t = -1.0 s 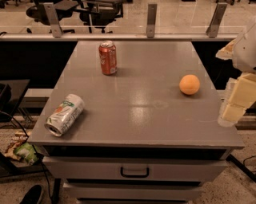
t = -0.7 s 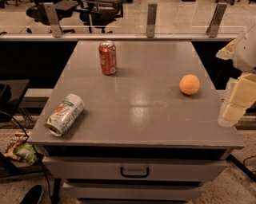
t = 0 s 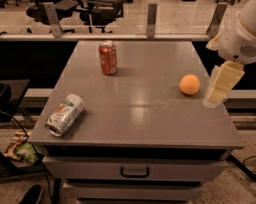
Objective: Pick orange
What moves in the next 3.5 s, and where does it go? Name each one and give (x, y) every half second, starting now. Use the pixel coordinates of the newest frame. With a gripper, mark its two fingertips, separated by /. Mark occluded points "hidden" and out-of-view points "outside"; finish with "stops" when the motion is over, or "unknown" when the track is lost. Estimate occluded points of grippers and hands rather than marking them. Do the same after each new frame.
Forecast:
orange: (190, 84) (190, 84) (190, 84) (190, 84) (190, 84) (189, 84) (187, 78) (186, 72)
robot gripper: (209, 104)/(207, 46) (201, 96)/(202, 46) (195, 93)/(199, 51) (194, 95)/(196, 56) (192, 97)/(193, 63) (189, 93)/(187, 74) (187, 87)/(185, 69) (187, 81)/(184, 63)

